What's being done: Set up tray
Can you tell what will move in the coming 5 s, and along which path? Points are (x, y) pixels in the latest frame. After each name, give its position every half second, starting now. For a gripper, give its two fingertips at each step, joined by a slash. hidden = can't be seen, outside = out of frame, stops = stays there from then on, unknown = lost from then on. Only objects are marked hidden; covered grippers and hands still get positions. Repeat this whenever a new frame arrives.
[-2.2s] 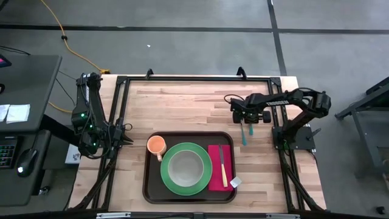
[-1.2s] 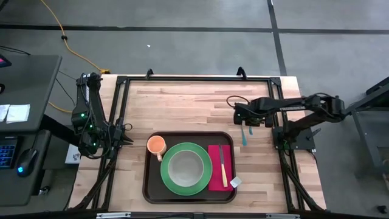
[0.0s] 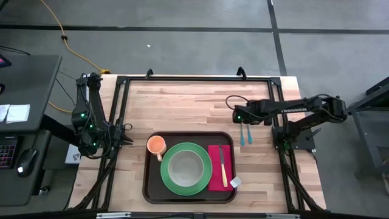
fork with teal handle: (248, 125) (248, 125) (248, 125) (248, 125) (249, 125) (249, 125) (250, 127) (247, 138) (240, 150) (232, 159) (227, 166)
robot's right gripper: (247, 119)/(249, 119) (245, 119)/(251, 119) (246, 120)/(251, 120) (246, 121)/(250, 121) (249, 121)/(249, 121) (250, 121)/(250, 121) (250, 122)/(250, 122) (249, 136)/(249, 136) (241, 144)/(241, 144) (226, 153)/(226, 153) (222, 161)/(222, 161)

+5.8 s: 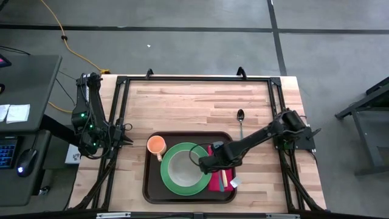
robot's right gripper: (216, 164)/(216, 164) (218, 158)/(218, 158) (218, 160)/(218, 160) (218, 160)/(218, 160) (219, 161)/(219, 161) (219, 161)/(219, 161) (217, 161)/(218, 160) (216, 161)/(219, 161) (216, 160)/(219, 160) (221, 159)/(224, 158) (225, 169)/(227, 168)

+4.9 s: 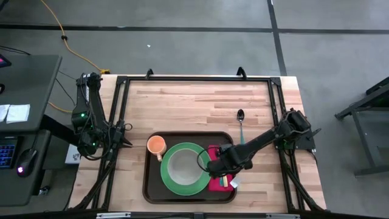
robot's right gripper: (226, 168)/(229, 167) (222, 163)/(224, 163) (224, 161)/(226, 160) (221, 159)/(224, 159) (222, 160)/(224, 159) (223, 160)/(225, 160) (224, 159)/(226, 159) (224, 159)/(226, 159) (224, 160)/(226, 160) (222, 161)/(226, 160) (222, 164)/(227, 163)

